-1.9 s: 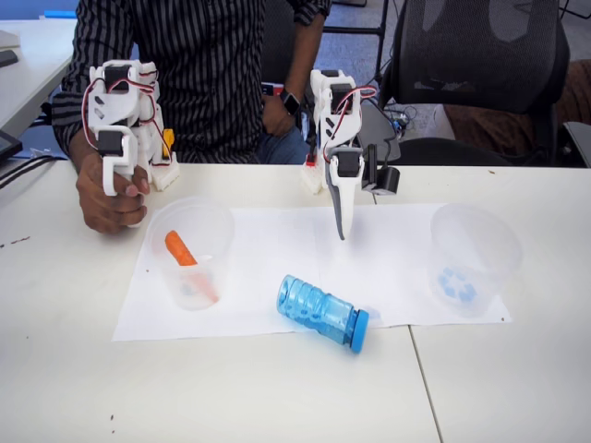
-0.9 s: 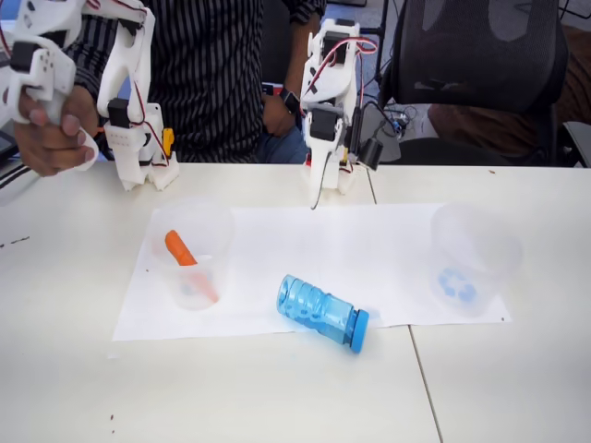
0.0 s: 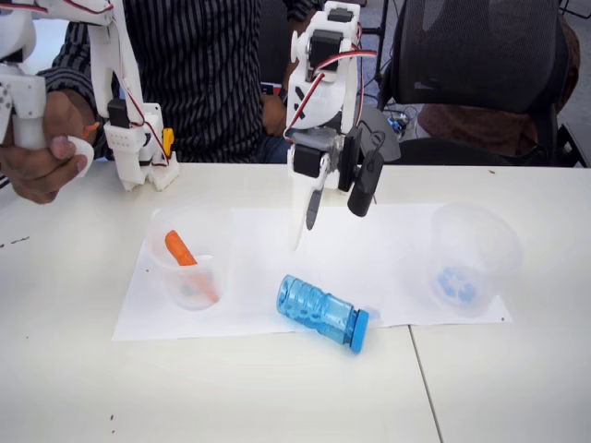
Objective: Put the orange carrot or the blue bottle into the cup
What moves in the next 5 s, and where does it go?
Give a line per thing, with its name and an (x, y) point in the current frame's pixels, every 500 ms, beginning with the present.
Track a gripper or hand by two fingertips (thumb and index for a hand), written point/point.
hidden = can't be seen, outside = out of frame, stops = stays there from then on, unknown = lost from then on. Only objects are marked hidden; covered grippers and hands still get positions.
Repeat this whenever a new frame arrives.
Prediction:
blue plastic bottle: (321, 312) (321, 312) (321, 312) (321, 312) (321, 312) (321, 313) (322, 313) (323, 312) (325, 300) (330, 270) (376, 238)
robot gripper: (309, 230)/(294, 249) (308, 251)/(289, 279) (306, 278)/(285, 317) (305, 288)/(286, 324) (305, 289)/(286, 326) (304, 296)/(285, 338) (303, 299)/(285, 340) (302, 298)/(288, 330) (304, 287)/(289, 318) (307, 258)/(291, 287) (348, 237)/(346, 261)
hand on the left: (63, 149)/(11, 159) (65, 177)/(12, 187) (62, 216)/(11, 226) (62, 226)/(13, 236) (64, 231)/(16, 244) (63, 237)/(7, 263) (60, 242)/(8, 271) (54, 235)/(17, 256) (51, 196)/(11, 209) (45, 125)/(4, 123) (91, 121)/(62, 116)

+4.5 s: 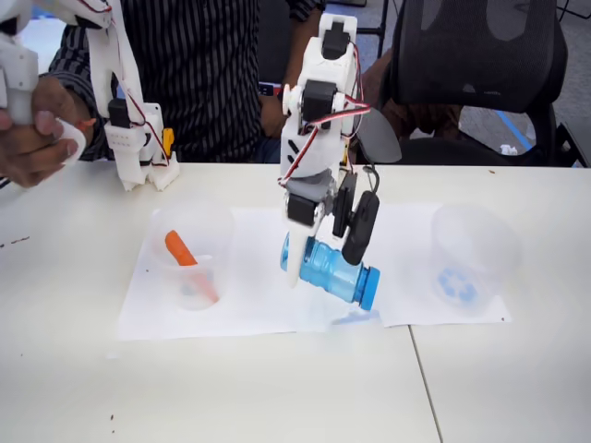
blue plastic bottle: (330, 270) (376, 238) (423, 206) (460, 187) (460, 206) (465, 204) (466, 203) (462, 206) (458, 210) (458, 211) (456, 237)
robot gripper: (307, 258)/(291, 287) (348, 237)/(346, 261) (388, 215)/(400, 234) (420, 203)/(444, 220) (423, 221)/(448, 240) (428, 219)/(454, 238) (429, 218)/(456, 237) (427, 222)/(452, 240) (424, 228)/(447, 244) stops
hand on the left: (45, 125)/(4, 123) (91, 121)/(62, 116) (138, 117)/(120, 110) (178, 117)/(170, 107) (191, 121)/(184, 111) (196, 121)/(190, 112) (193, 129)/(186, 121) (195, 137)/(188, 131) (195, 138)/(188, 132) (196, 131)/(188, 126) (195, 127)/(185, 119)

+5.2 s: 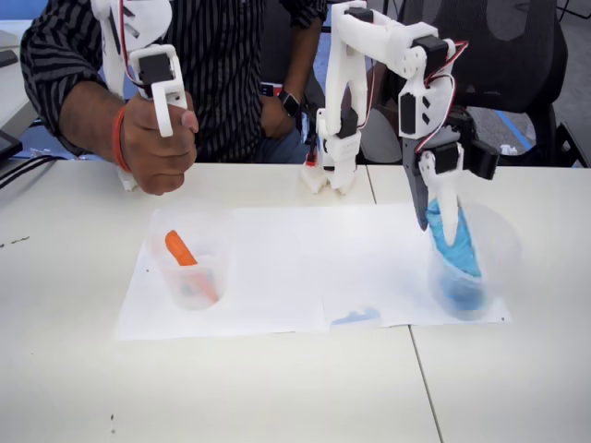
blue plastic bottle: (455, 254) (466, 251) (477, 247) stops
robot gripper: (425, 230)/(451, 246) (425, 229)/(451, 244) (426, 229)/(452, 243) (434, 214)/(465, 221) (444, 192)/(479, 195) (441, 154)/(476, 149) (413, 108)/(440, 90) (363, 136)/(377, 119) (330, 179)/(336, 171) (327, 222)/(332, 220) (331, 239)/(338, 239)
hand on the left: (194, 126)/(183, 117) (192, 121)/(181, 111) (191, 116)/(180, 105) (188, 102)/(179, 85) (185, 77)/(177, 54) (172, 40)/(165, 28) (145, 22)/(139, 30) (126, 72)/(106, 53) (118, 126)/(92, 98) (128, 165)/(106, 153) (139, 183)/(122, 176)

